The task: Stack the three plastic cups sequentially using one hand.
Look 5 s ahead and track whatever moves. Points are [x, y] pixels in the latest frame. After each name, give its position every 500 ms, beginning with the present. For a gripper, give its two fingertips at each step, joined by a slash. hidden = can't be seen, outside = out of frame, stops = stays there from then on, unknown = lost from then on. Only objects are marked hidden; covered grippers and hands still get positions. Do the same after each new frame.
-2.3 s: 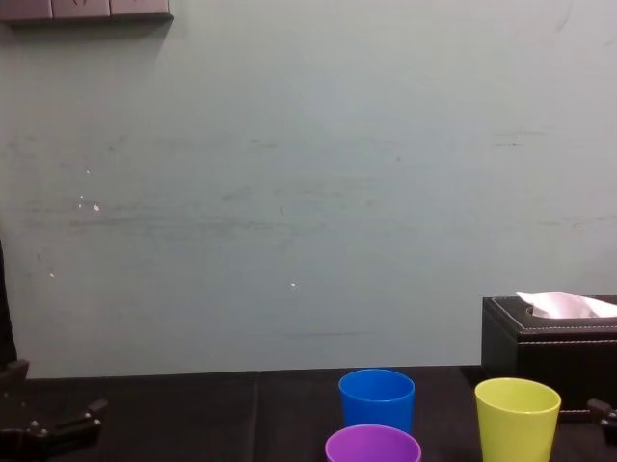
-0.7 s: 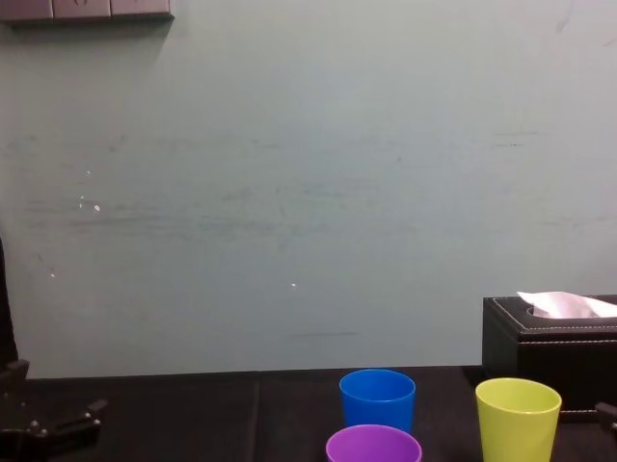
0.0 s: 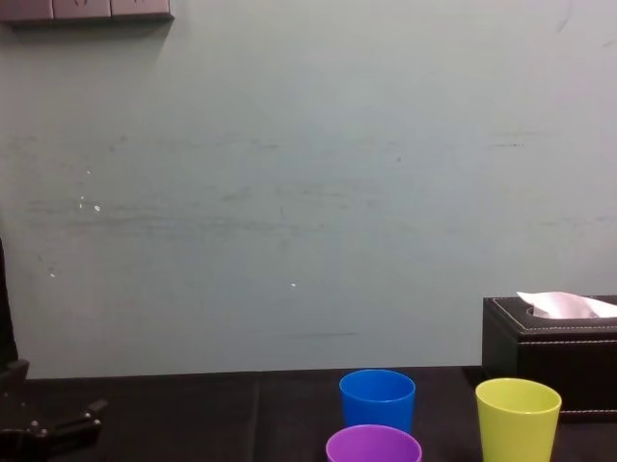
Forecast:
yellow plastic cup: [517, 436] [517, 436] [517, 436] [517, 436] [517, 436] [514, 435] [503, 412] [487, 376] [439, 293] [381, 295] [369, 317]
right gripper: outside outside [500, 457]/[572, 427] [480, 448]/[549, 419] [477, 448]/[546, 419] [481, 445]/[538, 422] [475, 419]/[523, 401] [459, 378]/[506, 364] [412, 292]/[458, 285] [356, 295]/[402, 287] [343, 317]/[389, 306]

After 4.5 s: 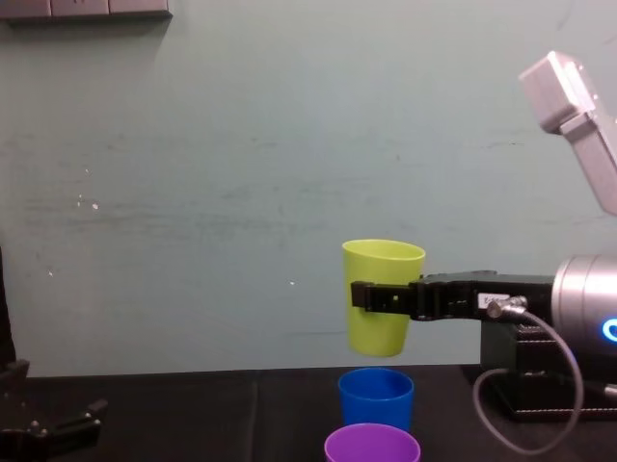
yellow plastic cup: [381, 295] [369, 317] [370, 335] [371, 354] [374, 385] [376, 410] stops
right gripper: [356, 295]/[402, 287] [343, 317]/[389, 306] [344, 336]/[391, 324] [346, 357]/[392, 342] [343, 361]/[399, 343] [347, 371]/[409, 348] [379, 403]/[437, 370] [410, 435]/[464, 392] [434, 460]/[484, 415] [423, 460]/[475, 441] [403, 460]/[458, 460]

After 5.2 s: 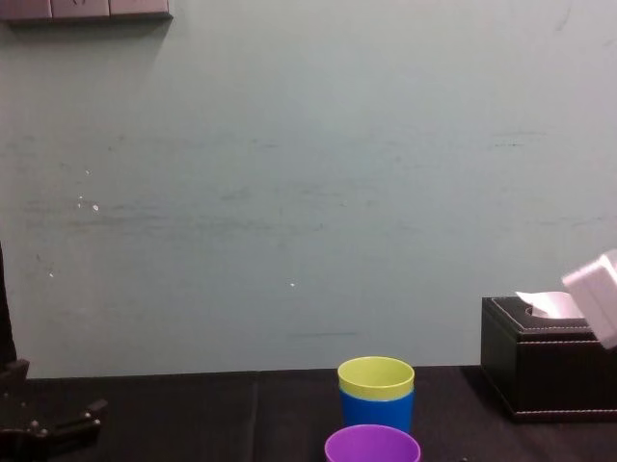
purple plastic cup: [373, 460] [373, 460] [373, 460] [373, 460] [372, 460] [372, 447] [360, 362] [350, 304] [361, 299] [371, 320] [373, 329]
right gripper: [381, 460]/[439, 460] [347, 460]/[410, 460] [326, 460]/[391, 456] [323, 460]/[388, 460] [330, 460]/[386, 460] [331, 457]/[387, 435] [317, 369]/[376, 350] [309, 305]/[366, 294] [323, 299]/[374, 290] [335, 320]/[385, 309] [337, 330]/[388, 318]

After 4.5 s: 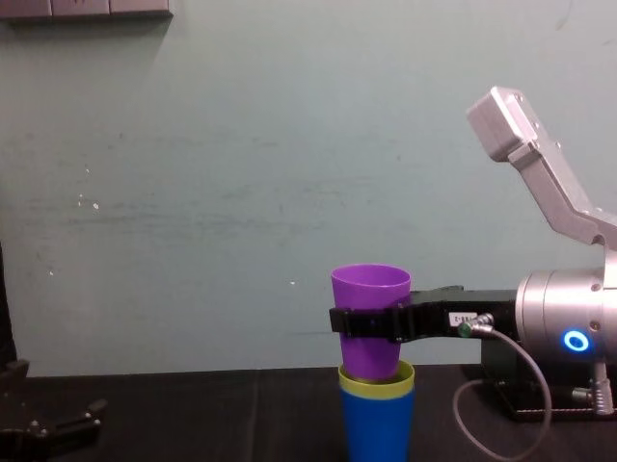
purple plastic cup: [371, 320] [373, 329] [376, 339] [375, 350] [374, 362] [377, 398] stops
right gripper: [335, 320]/[385, 309] [337, 330]/[388, 318] [340, 340]/[391, 326] [338, 350]/[390, 334] [335, 361]/[389, 342] [332, 362]/[390, 339] [367, 312]/[431, 296] [460, 345]/[536, 336] [473, 396]/[552, 382] [475, 404]/[555, 389] [474, 402]/[554, 387]

